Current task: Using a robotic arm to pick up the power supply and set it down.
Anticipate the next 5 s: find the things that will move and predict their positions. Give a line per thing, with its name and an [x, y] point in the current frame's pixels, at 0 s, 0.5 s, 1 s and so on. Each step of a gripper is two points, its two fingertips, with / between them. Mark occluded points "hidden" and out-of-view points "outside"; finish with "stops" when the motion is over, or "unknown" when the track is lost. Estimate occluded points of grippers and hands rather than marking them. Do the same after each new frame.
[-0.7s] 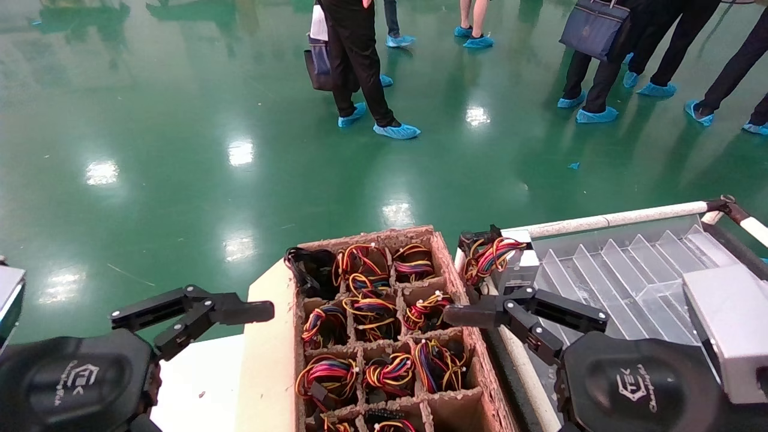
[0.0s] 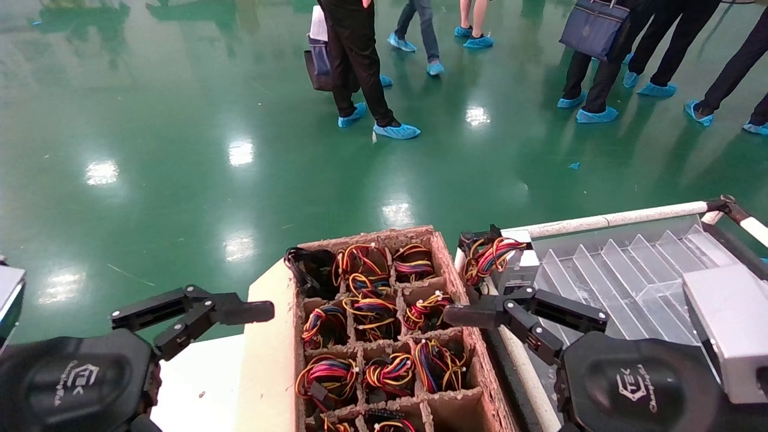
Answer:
grey power supply with coloured cables: [428, 322] [428, 322] [428, 322] [428, 322] [428, 322] [428, 322] [426, 322] [422, 311] [427, 271] [493, 253] [551, 246]
robot's left gripper: outside/[273, 309] outside/[277, 314] [289, 406]/[289, 331] [295, 378]/[295, 353] [296, 368]/[296, 362] [296, 375]/[295, 356] [291, 401]/[290, 334] [277, 431]/[279, 315] outside/[273, 309] stops
robot's right gripper: outside/[453, 344] outside/[456, 333] [458, 381]/[464, 314] [450, 343]/[449, 286] [437, 338]/[436, 291] [432, 324]/[431, 296] [425, 317]/[425, 307] [425, 295]/[426, 291] [441, 225]/[442, 220] [502, 158]/[504, 152] [584, 172]/[586, 167]

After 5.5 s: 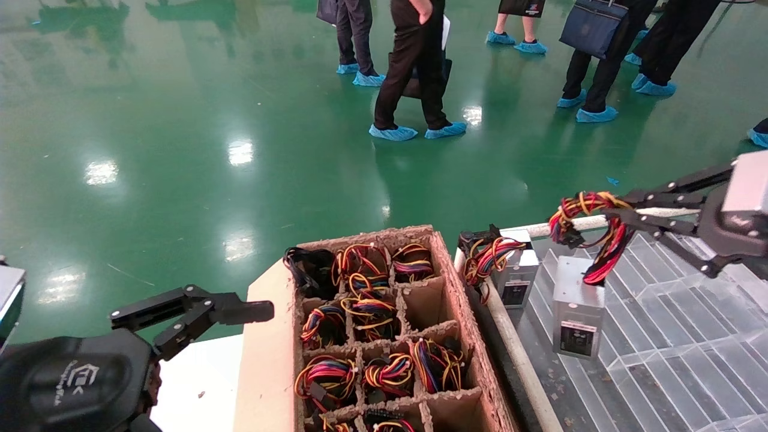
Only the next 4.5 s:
grey power supply with coloured cables: [582, 287] [564, 293] [545, 300] [537, 304] [544, 306] [544, 312] [540, 317] stops
robot's right gripper: [600, 216]/[601, 211] [558, 242]/[559, 237] [543, 249]/[544, 244] [556, 254]/[557, 250] [562, 256]/[563, 252] [561, 261]/[564, 248] [559, 273]/[569, 239] [534, 295]/[547, 243] [500, 325]/[513, 261] [473, 367]/[482, 290]

